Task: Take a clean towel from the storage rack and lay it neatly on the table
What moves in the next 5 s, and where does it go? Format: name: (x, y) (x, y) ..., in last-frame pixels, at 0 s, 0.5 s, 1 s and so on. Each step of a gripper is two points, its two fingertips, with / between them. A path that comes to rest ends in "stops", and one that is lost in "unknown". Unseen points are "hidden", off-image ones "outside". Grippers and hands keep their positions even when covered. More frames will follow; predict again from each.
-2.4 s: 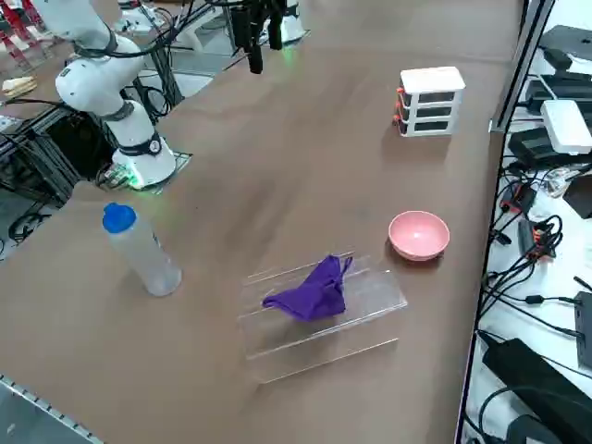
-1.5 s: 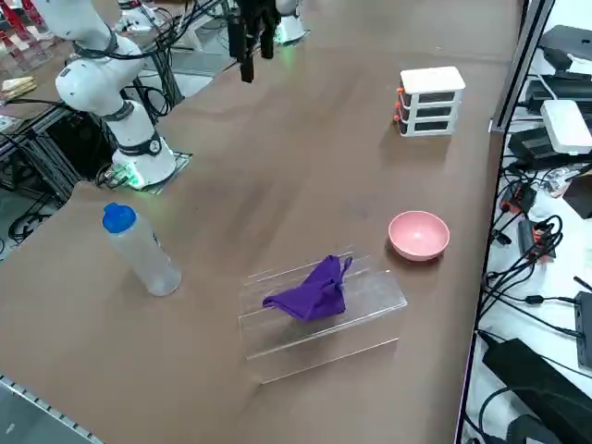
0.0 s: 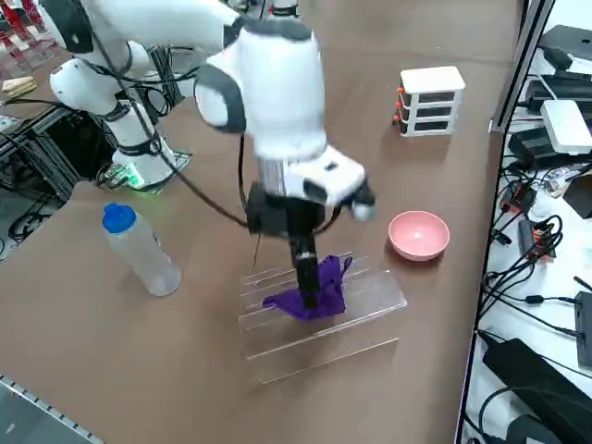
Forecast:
purple towel: (313, 292) (313, 293) (313, 293) (313, 293) (323, 275) (323, 233) (318, 183) (313, 147) (304, 152) (297, 162) (294, 186)
gripper: (309, 304)/(303, 267) (316, 309)/(312, 272) (328, 312)/(323, 282) (332, 300)/(331, 293) (341, 265)/(340, 264) (334, 166)/(335, 165) (325, 118)/(325, 117) (322, 109)/(323, 108) (318, 106)/(319, 105) (291, 153)/(292, 152) (296, 204)/(297, 203)

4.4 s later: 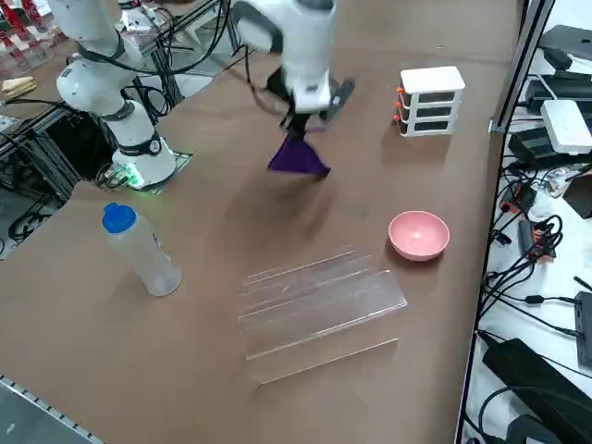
purple towel: (298, 155) (295, 180) (291, 204) (292, 219) (296, 221) stops
gripper: (297, 137)/(298, 136) (293, 195)/(294, 194) (297, 221)/(298, 220) (305, 231)/(307, 227) (313, 239)/(326, 220) (315, 230)/(333, 203) (306, 236)/(320, 219) (302, 246)/(315, 232) (306, 248)/(317, 236) (307, 250)/(316, 241) (310, 248)/(314, 244)

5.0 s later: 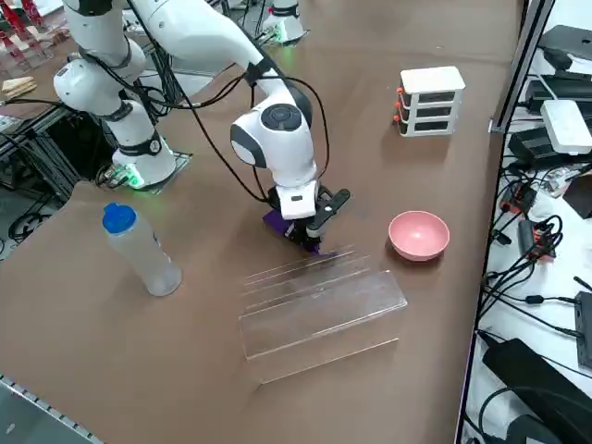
purple towel: (298, 221) (298, 220) (298, 219) (298, 218) (293, 209) (290, 204) stops
gripper: (310, 248)/(314, 244) (313, 245)/(315, 243) (311, 233)/(312, 231) (295, 198)/(296, 197) (267, 172)/(268, 171) (254, 156)/(254, 155) (246, 157)/(247, 155) (243, 156)/(245, 154) (253, 162)/(264, 146) (278, 170)/(288, 154) (299, 179)/(307, 169)

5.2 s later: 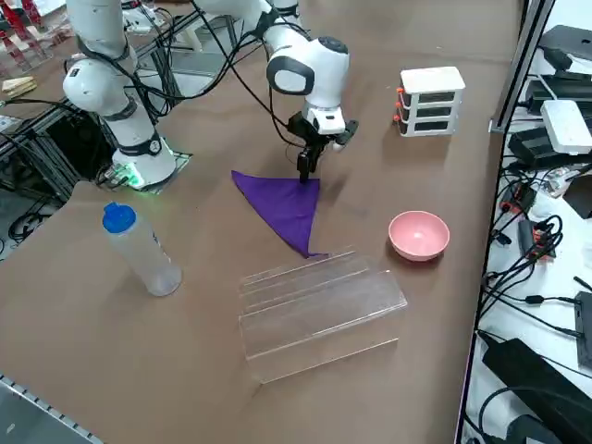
gripper: (303, 182)/(311, 172) (306, 184)/(313, 174) (305, 187)/(313, 178) (306, 187)/(314, 178) (308, 187)/(316, 178) (308, 188)/(316, 179) (308, 188)/(316, 180) (315, 185)/(319, 180) (313, 188)/(317, 183) (314, 186)/(316, 184) (312, 183)/(312, 183)

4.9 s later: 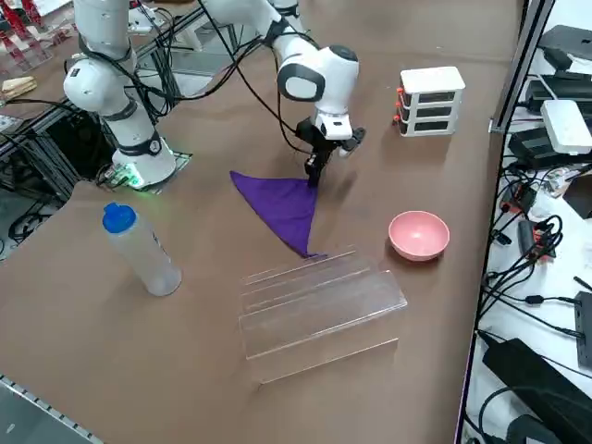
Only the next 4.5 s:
purple towel: (285, 205) (285, 205) (283, 206) (281, 206) (273, 209) (258, 215) (253, 217) stops
gripper: (312, 184)/(313, 184) (311, 181)/(312, 180) (301, 181)/(301, 181) (262, 194)/(263, 194) (222, 208)/(222, 208) (189, 213)/(190, 213) (189, 222)/(197, 217) (195, 218)/(215, 205) (247, 152)/(270, 137) (265, 102)/(287, 83)

